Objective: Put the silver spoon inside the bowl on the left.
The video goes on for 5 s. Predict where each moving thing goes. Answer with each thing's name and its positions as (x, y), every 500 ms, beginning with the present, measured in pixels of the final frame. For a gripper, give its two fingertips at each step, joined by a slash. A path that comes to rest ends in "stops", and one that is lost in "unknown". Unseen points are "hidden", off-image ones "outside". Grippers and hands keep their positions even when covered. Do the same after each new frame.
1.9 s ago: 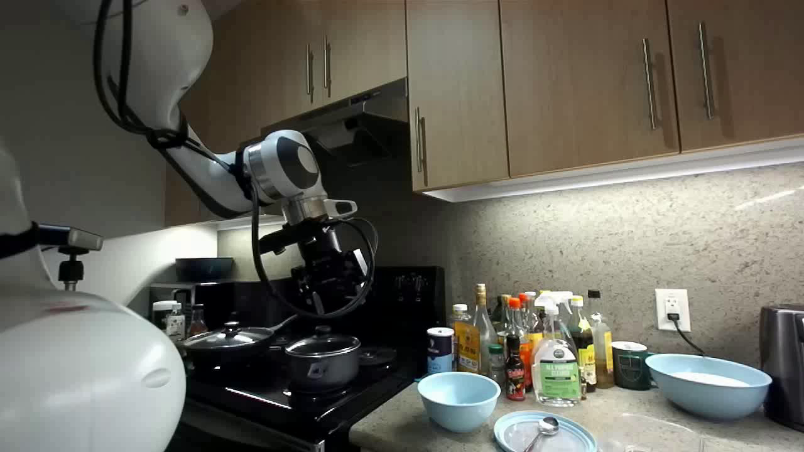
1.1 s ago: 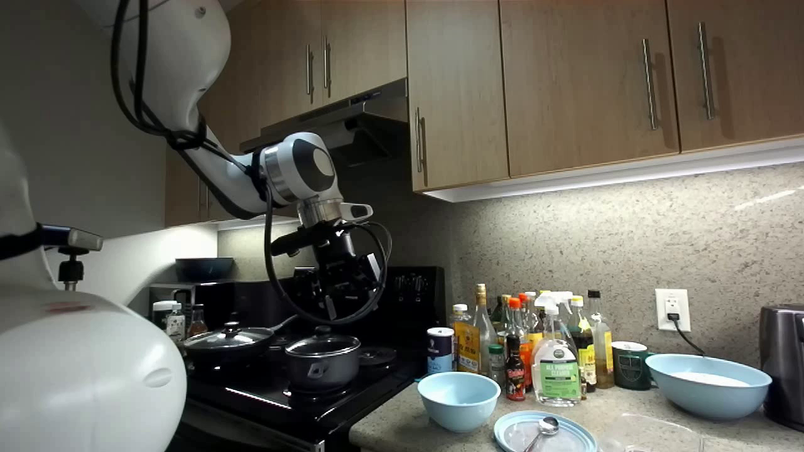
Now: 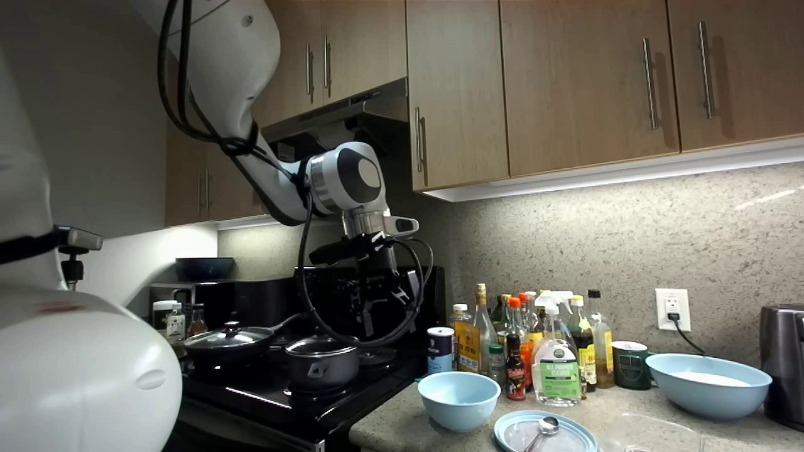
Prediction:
gripper: (410, 331)/(371, 334) (475, 390)/(430, 382) (487, 404)/(442, 392) (523, 403)/(475, 392) (559, 398)/(509, 392) (560, 395)/(510, 391) (567, 392)/(518, 390) (551, 399)/(504, 392) (535, 424)/(491, 409) (546, 429)/(500, 415) (559, 431)/(511, 421)

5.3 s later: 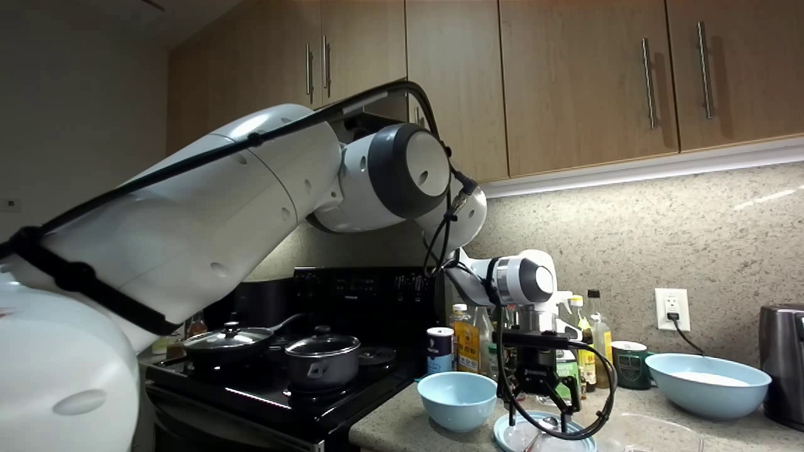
silver spoon: (539, 436) (539, 436) (539, 436) (539, 436) (538, 436) (540, 436) (549, 431) (546, 407) (511, 384) (482, 367) (473, 377)
gripper: (562, 436)/(514, 426) (577, 449)/(529, 438) (563, 436)/(518, 427) (555, 437)/(509, 427) outside/(514, 445) outside/(532, 449) (555, 441)/(549, 440) (554, 403)/(548, 402) (513, 365)/(508, 365) (485, 374)/(480, 373) (476, 374)/(471, 374)

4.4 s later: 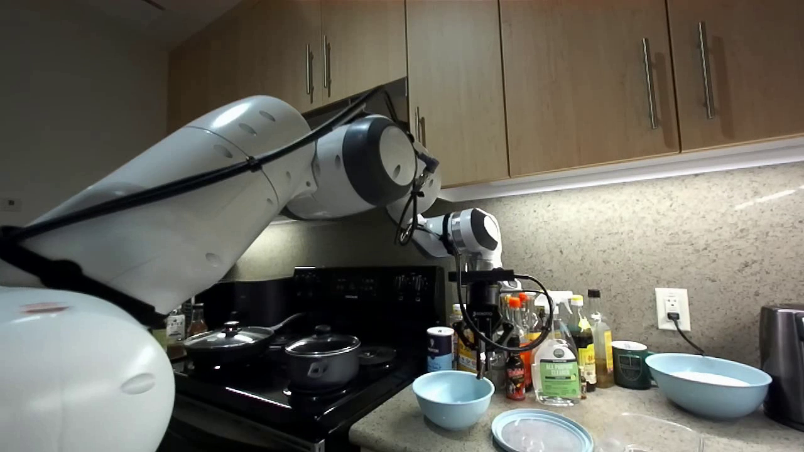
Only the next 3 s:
silver spoon: (484, 365) (475, 375) (466, 384) (458, 393) (466, 400) stops
gripper: (487, 371)/(482, 371) (481, 374)/(475, 373) (452, 384)/(447, 384) (461, 397)/(456, 397) (480, 393)/(467, 394) (492, 380)/(460, 384) (494, 379)/(457, 384)

